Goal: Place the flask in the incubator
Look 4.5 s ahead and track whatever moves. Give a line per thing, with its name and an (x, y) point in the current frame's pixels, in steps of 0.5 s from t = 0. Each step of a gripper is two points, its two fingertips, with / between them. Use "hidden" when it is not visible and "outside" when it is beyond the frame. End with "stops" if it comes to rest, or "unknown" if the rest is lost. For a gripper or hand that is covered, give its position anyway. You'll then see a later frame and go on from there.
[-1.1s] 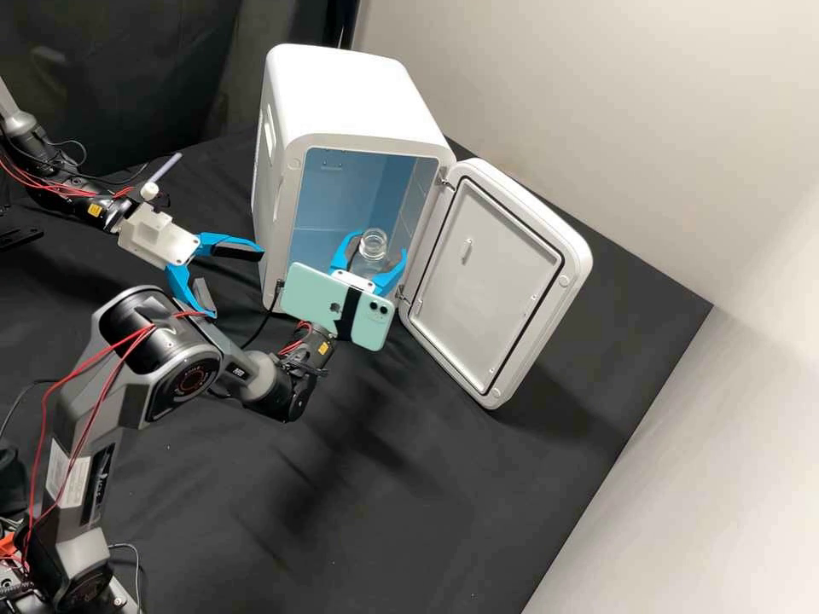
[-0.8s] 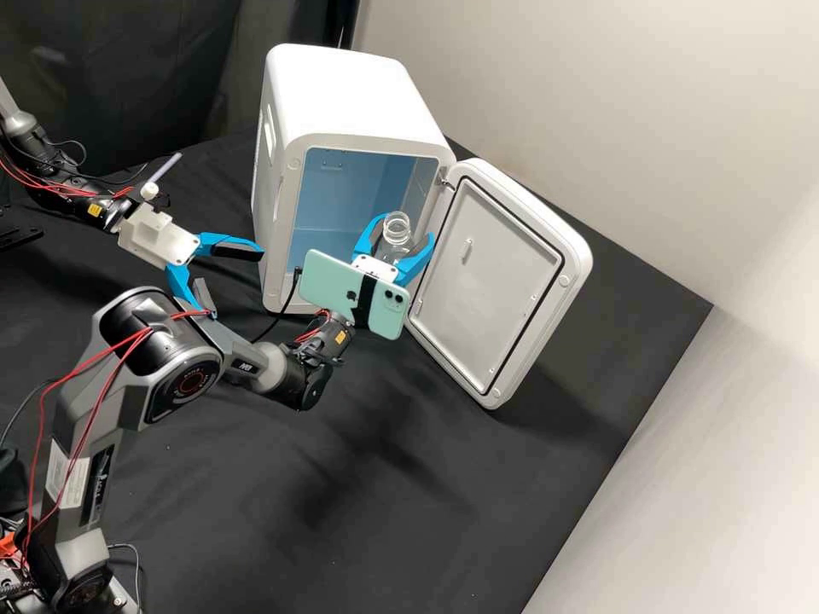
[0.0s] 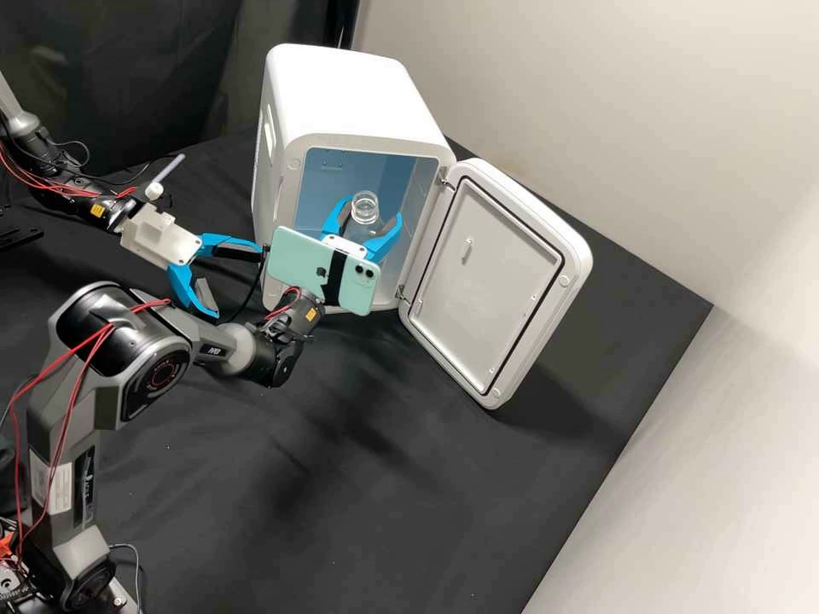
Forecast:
clear glass flask: (361, 226) (338, 241) (328, 241) (338, 244) (332, 241) (329, 241) (330, 241) (333, 244) (334, 256) (345, 260)
robot's left gripper: (207, 309)/(250, 250) (207, 309)/(250, 251) (207, 307)/(249, 249) (197, 306)/(239, 249) (184, 298)/(223, 241) (177, 286)/(215, 230) (166, 273)/(204, 218) stops
robot's right gripper: (368, 243) (340, 253) (340, 257) (341, 259) (337, 257) (335, 258) (338, 258) (340, 266) (348, 281) (351, 283)

